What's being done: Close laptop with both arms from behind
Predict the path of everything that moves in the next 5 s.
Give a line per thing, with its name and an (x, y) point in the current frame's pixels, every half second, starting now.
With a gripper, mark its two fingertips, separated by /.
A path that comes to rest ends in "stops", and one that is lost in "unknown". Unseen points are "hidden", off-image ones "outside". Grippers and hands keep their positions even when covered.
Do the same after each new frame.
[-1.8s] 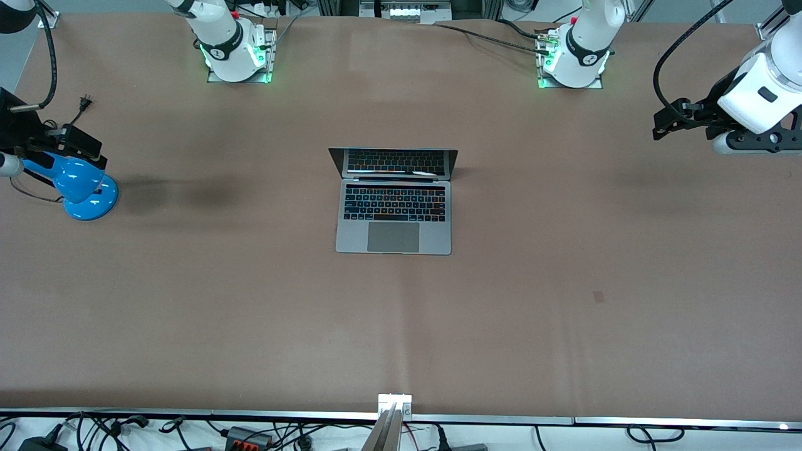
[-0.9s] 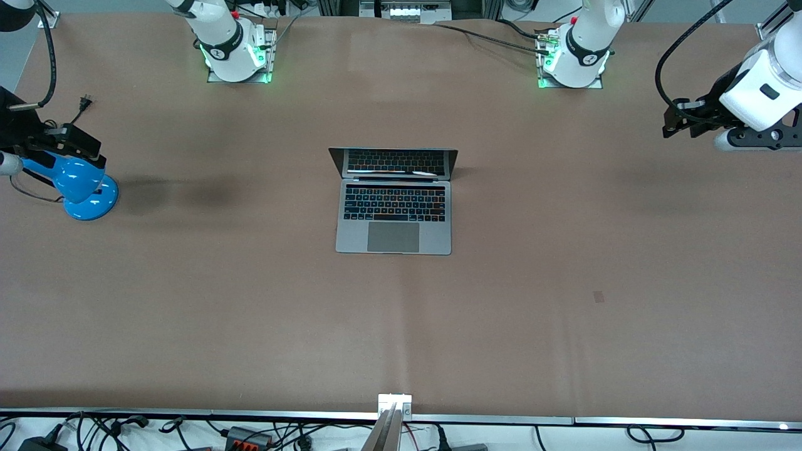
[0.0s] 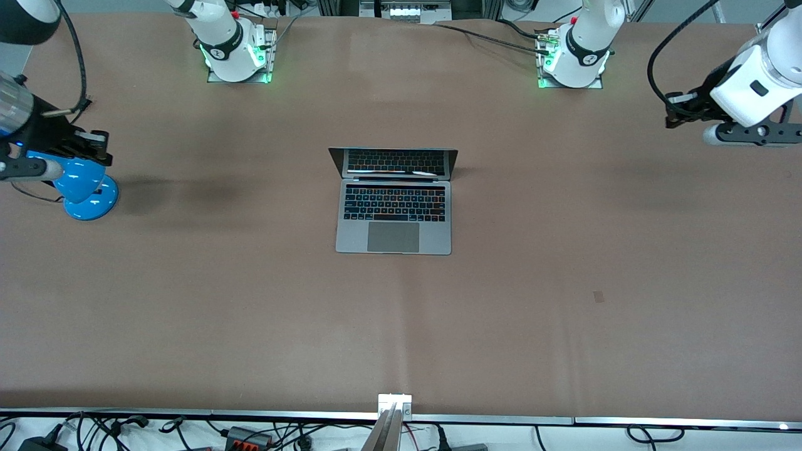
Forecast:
robot's left gripper: (669, 124)/(669, 124) (614, 125)/(615, 125) (548, 129)/(549, 129) (488, 116)/(488, 116) (458, 125)/(458, 125) (447, 149)/(448, 149) (442, 159)/(442, 159) (444, 175)/(444, 175) (445, 192)/(445, 192) (440, 204)/(440, 204) (441, 208)/(441, 208)
robot's right gripper: (108, 162)/(109, 162) (174, 151)/(174, 150) (240, 140)/(240, 140) (296, 128)/(296, 128) (326, 125)/(326, 125) (342, 137)/(342, 137) (345, 149)/(345, 149) (348, 162)/(348, 162) (353, 180)/(353, 180) (349, 210)/(349, 210) (346, 224)/(346, 224)

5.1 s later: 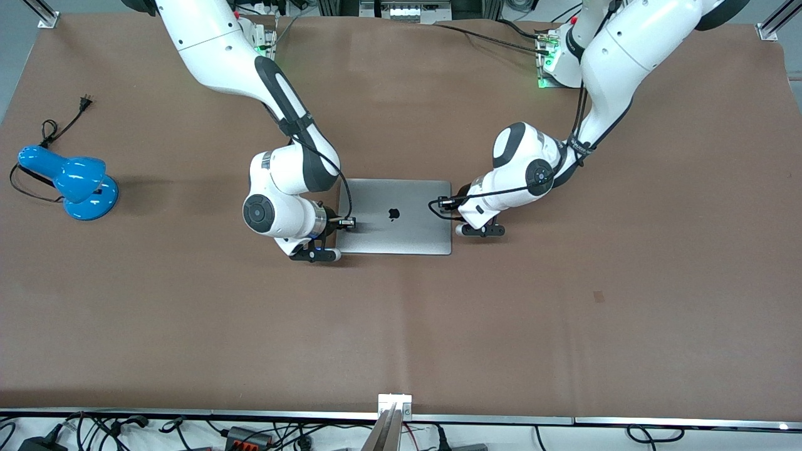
robot's left gripper: (440, 209)/(441, 209) (439, 211)/(440, 211) (441, 214)/(442, 214) (460, 209)/(460, 209) (514, 192)/(514, 192) (582, 169)/(582, 169) (626, 143)/(628, 143) (641, 143)/(646, 143) (641, 142)/(658, 141) (643, 146)/(689, 141) (646, 143)/(693, 141)
robot's right gripper: (346, 225)/(346, 225) (346, 225)/(346, 225) (339, 232)/(340, 232) (288, 233)/(289, 233) (226, 223)/(230, 223) (156, 214)/(192, 213) (93, 205)/(142, 204) (78, 209)/(124, 206) (52, 198)/(101, 201) (52, 182)/(101, 184) (53, 149)/(103, 151)

